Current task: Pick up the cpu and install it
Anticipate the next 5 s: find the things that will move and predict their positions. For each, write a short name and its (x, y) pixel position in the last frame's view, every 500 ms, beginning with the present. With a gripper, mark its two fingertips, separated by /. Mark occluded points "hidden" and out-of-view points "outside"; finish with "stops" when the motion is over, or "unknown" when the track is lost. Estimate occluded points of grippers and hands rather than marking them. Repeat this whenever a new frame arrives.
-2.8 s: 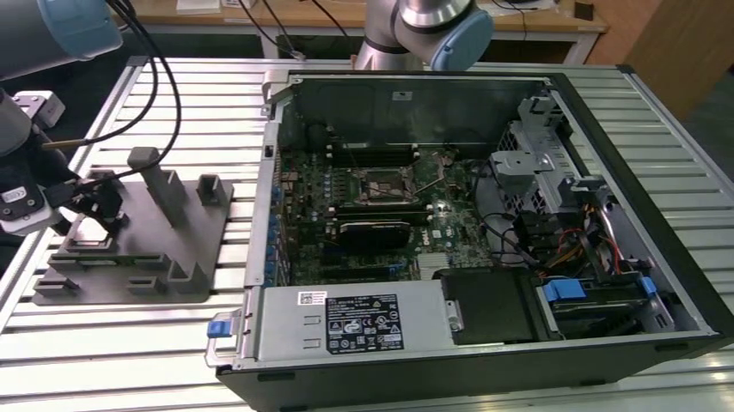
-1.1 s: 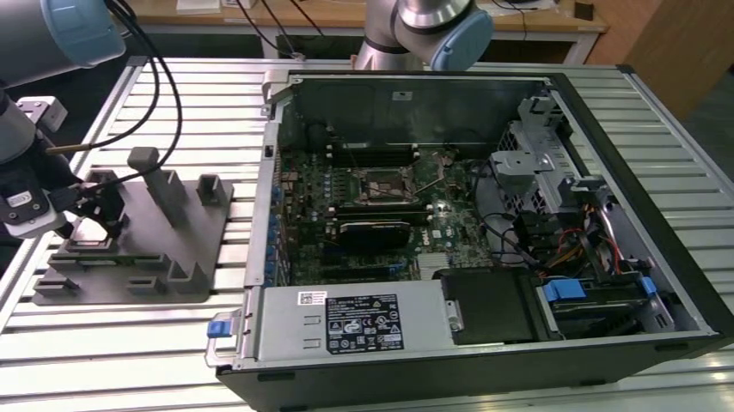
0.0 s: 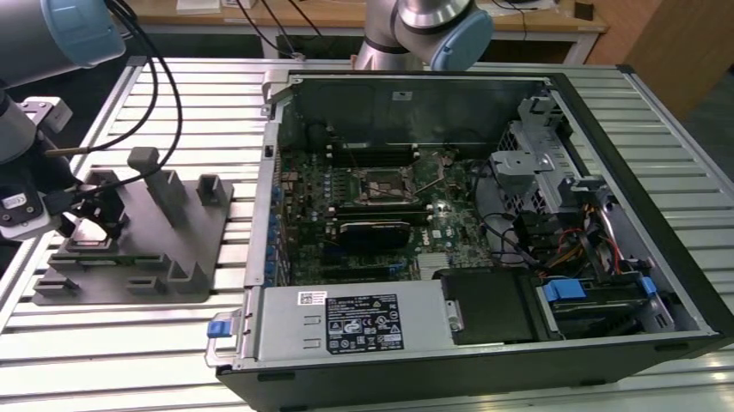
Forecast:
gripper: (117, 232)/(75, 231) (117, 232)/(75, 231) (117, 232)/(75, 231) (116, 232)/(75, 231) (112, 233)/(81, 232) (112, 233)/(81, 232) (110, 231)/(79, 230) (109, 229)/(77, 228) (108, 229)/(77, 228) (107, 227)/(75, 226) (104, 224)/(72, 223)

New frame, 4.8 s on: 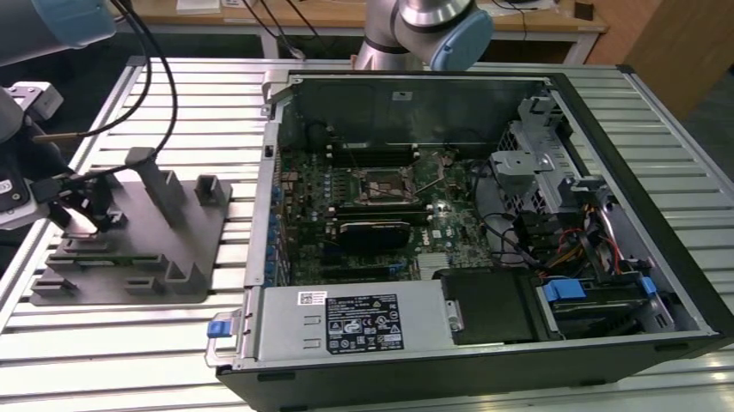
silver square CPU: (83, 224) (79, 221) (76, 219) (73, 216) (70, 213) (68, 211) (66, 209) (64, 207) (63, 205) stops
gripper: (105, 225)/(73, 224) (103, 222)/(70, 221) (100, 218)/(67, 217) (97, 215)/(64, 214) (95, 213)/(62, 212) (94, 211)/(60, 211) (92, 210)/(58, 209) (91, 208)/(57, 207) (90, 207)/(55, 206) (88, 205)/(54, 204) (86, 202)/(51, 202)

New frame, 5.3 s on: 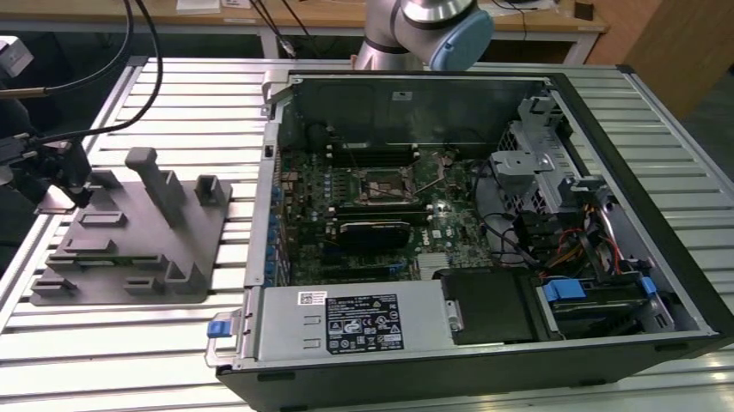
silver square CPU: (57, 200) (53, 197) (49, 192) (44, 187) (39, 181) (33, 175) (28, 169) (22, 164) (14, 155) (6, 146) (0, 137)
gripper: (84, 201)/(50, 200) (81, 197)/(46, 196) (78, 193)/(42, 193) (74, 188)/(37, 187) (68, 182)/(31, 181) (63, 176)/(25, 175) (58, 170)/(20, 169) (53, 164)/(14, 163) (46, 157)/(7, 156) (40, 149)/outside (33, 141)/outside

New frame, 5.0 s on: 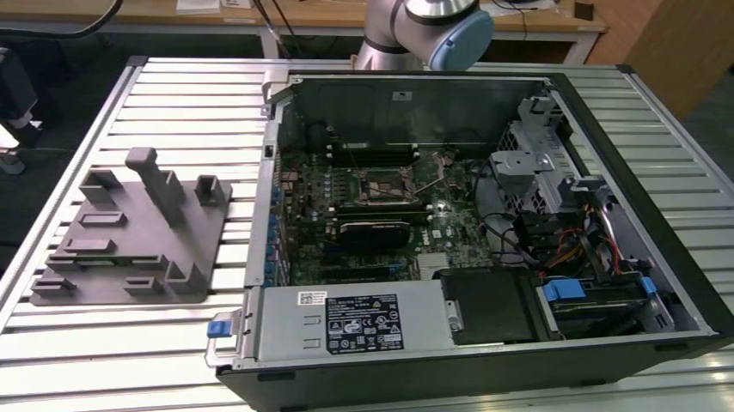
silver square CPU: (0, 137) (1, 135) (1, 134) (2, 132) (2, 130) (8, 130) (15, 130) (22, 130) (36, 130) (53, 130) (69, 130)
gripper: (33, 141)/outside (28, 135)/outside (25, 132)/outside (25, 131)/outside (33, 131)/outside (39, 131)/outside (48, 131)/(5, 130) (59, 131)/(16, 130) (72, 131)/(29, 130) (87, 131)/(44, 130) (102, 131)/(60, 130)

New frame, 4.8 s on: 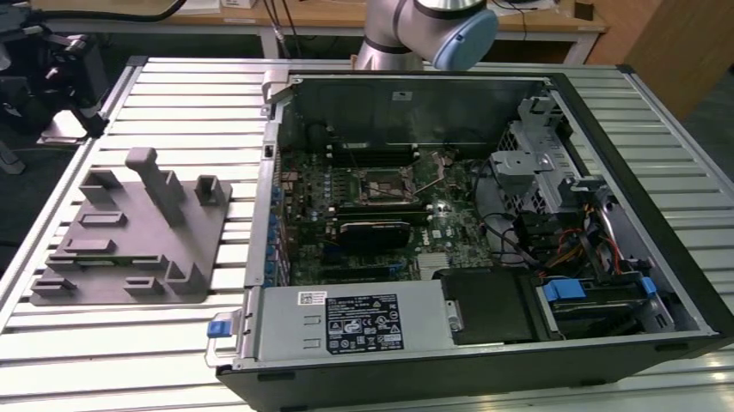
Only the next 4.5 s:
silver square CPU: (63, 130) (78, 130) (91, 131) (101, 131) (111, 132) (120, 132) (132, 132) (145, 132) (156, 132) (168, 132)
gripper: (96, 131)/(54, 130) (111, 131)/(68, 130) (123, 131)/(81, 130) (135, 131)/(93, 130) (141, 131)/(99, 130) (150, 131)/(108, 130) (160, 131)/(119, 130) (173, 131)/(131, 130) (184, 131)/(143, 130) (196, 131)/(155, 130)

